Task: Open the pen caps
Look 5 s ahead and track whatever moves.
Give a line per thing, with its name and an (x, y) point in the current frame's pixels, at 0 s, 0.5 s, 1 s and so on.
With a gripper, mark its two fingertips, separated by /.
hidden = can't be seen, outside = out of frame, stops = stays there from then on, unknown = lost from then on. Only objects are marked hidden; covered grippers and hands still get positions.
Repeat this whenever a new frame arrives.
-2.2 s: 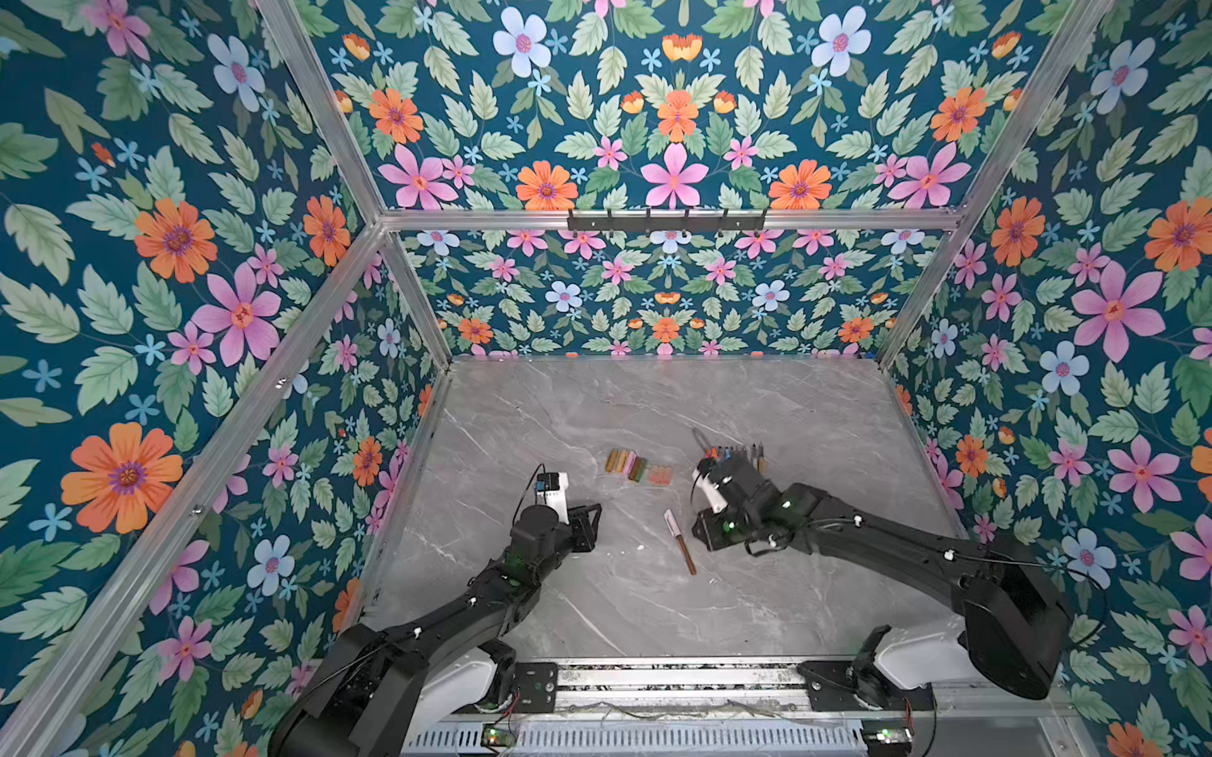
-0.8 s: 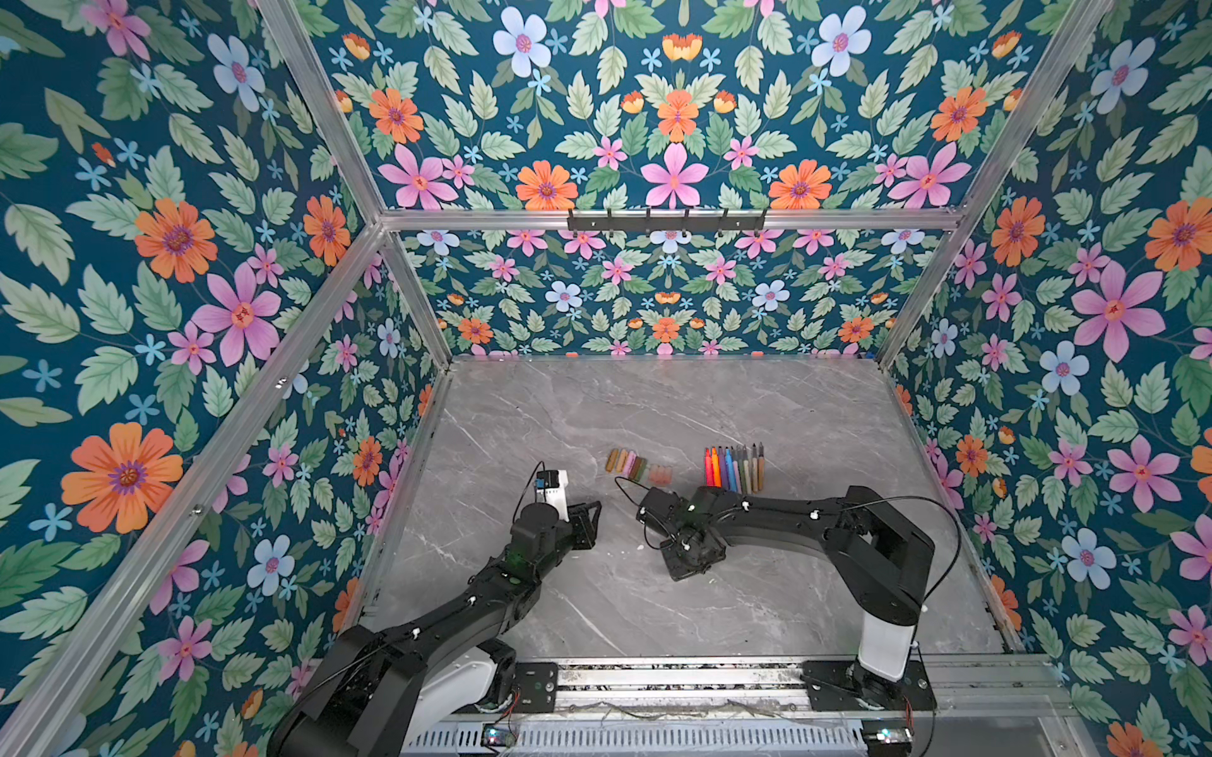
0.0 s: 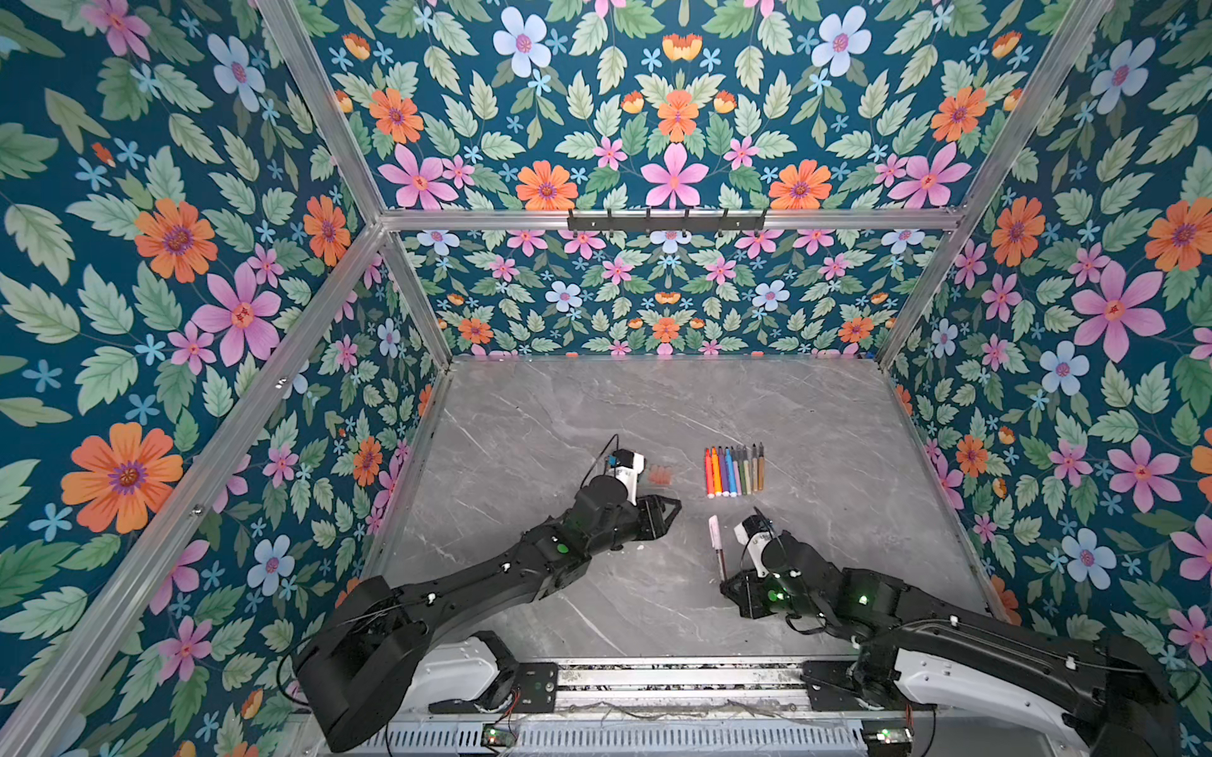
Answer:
brown pen: (720, 562) (737, 556) (727, 560) (727, 560) (729, 560) (733, 563) (737, 569) stops
pale pink pen cap: (714, 532) (735, 526) (727, 530) (727, 530) (729, 530) (732, 531) (735, 537) (737, 526) (712, 470) hidden (591, 458)
robot's left gripper: (664, 506)/(679, 504) (699, 524)/(714, 523) (716, 526)/(732, 525) (720, 525)/(734, 525) (731, 526)/(735, 526) (738, 523)/(741, 523) (737, 538)/(740, 537) (744, 535)/(746, 535) (722, 448)/(724, 447) (609, 434)/(612, 433) (591, 444)/(594, 443)

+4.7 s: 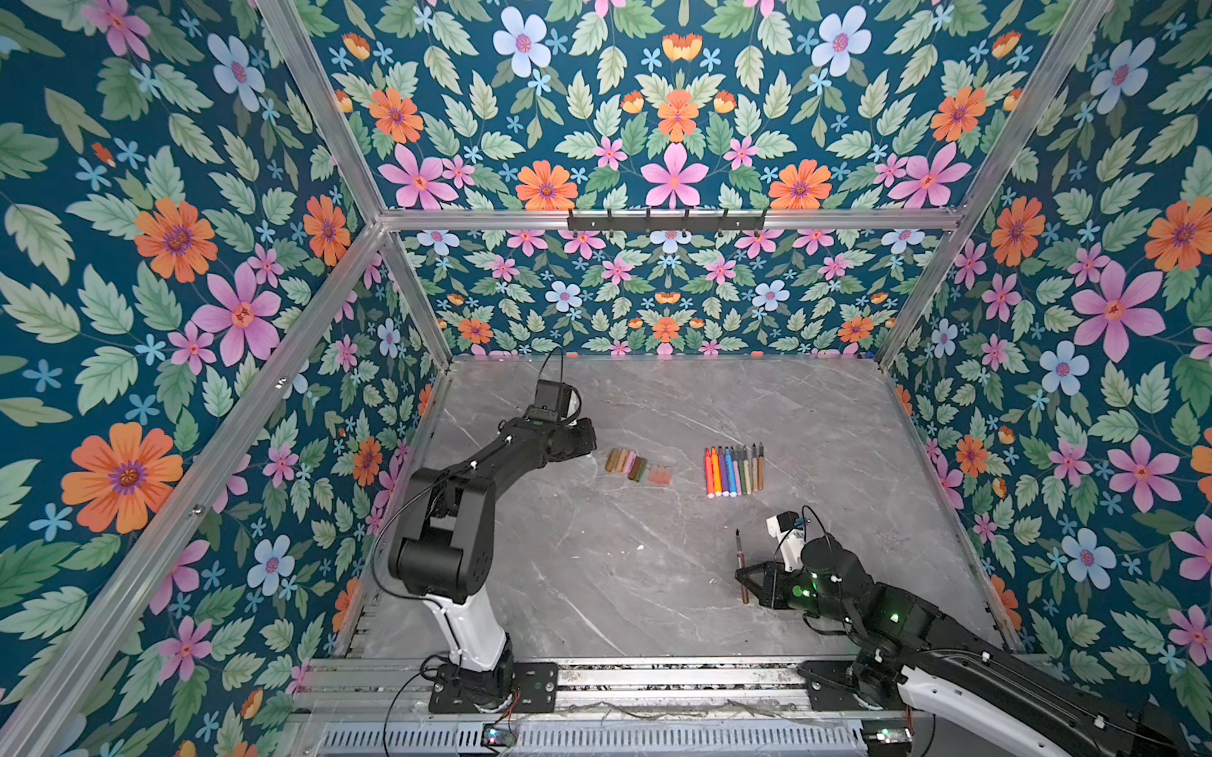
brown pen: (742, 566) (746, 566) (746, 564) (746, 564) (746, 564) (747, 564) (748, 564) (748, 550) (773, 499) (785, 471) (779, 470)
robot's left gripper: (588, 442)/(591, 441) (592, 452)/(595, 451) (597, 455)/(608, 452) (597, 449)/(599, 448) (594, 452)/(598, 451) (600, 457)/(604, 456) (598, 453)/(602, 452) (584, 420)/(591, 419) (562, 491)/(571, 490) stops
robot's right gripper: (737, 575)/(738, 575) (742, 576)/(743, 576) (741, 574)/(742, 574) (741, 572)/(743, 572) (742, 572)/(743, 572) (742, 572)/(744, 572) (743, 572)/(744, 572) (739, 569)/(740, 570) (784, 474)/(785, 475) (784, 475)/(785, 476) (775, 471)/(776, 472)

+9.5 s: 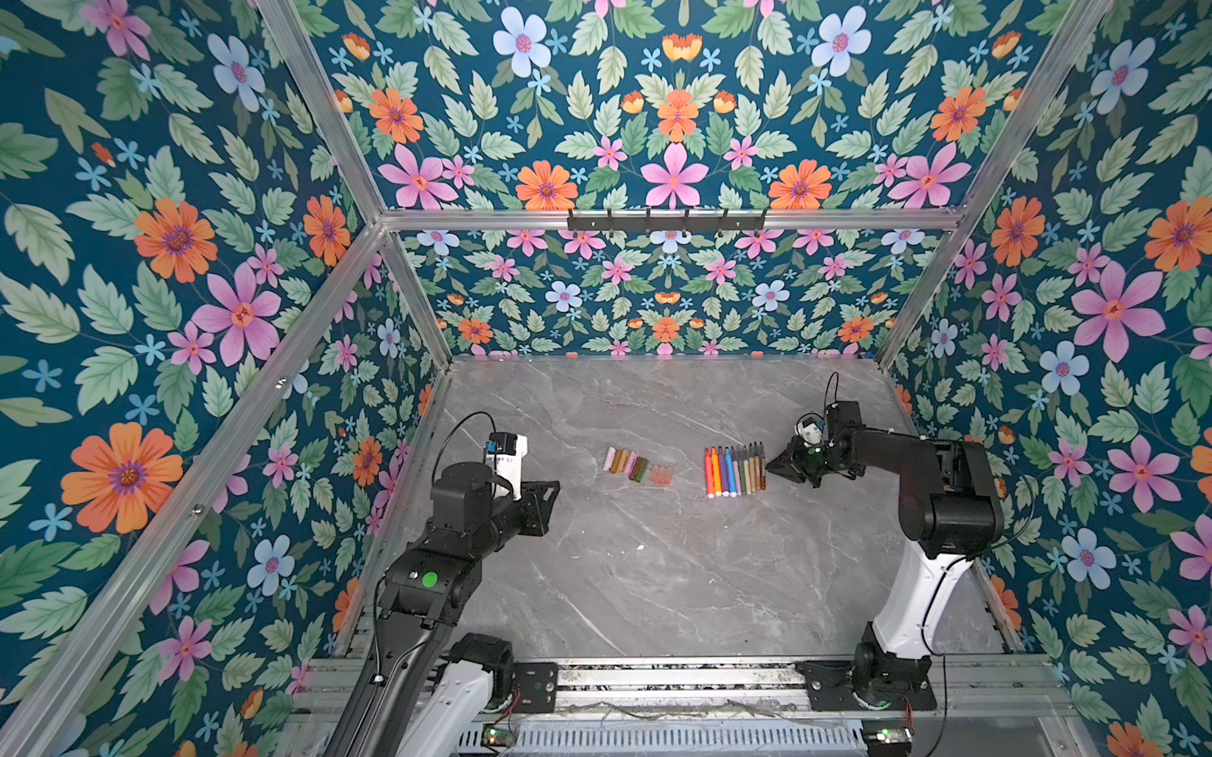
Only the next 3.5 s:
robot's left gripper: (549, 485)/(560, 486) (549, 485)/(560, 486) (547, 485)/(560, 486) (539, 481)/(566, 481) (520, 447)/(558, 439) (470, 494)/(517, 476) (461, 484)/(509, 469) (466, 462)/(512, 451)
robot's right gripper: (770, 467)/(772, 469) (771, 468)/(772, 469) (781, 477)/(781, 477) (807, 485)/(807, 485) (854, 492)/(876, 499) (817, 497)/(866, 502) (817, 463)/(863, 469) (808, 458)/(852, 462)

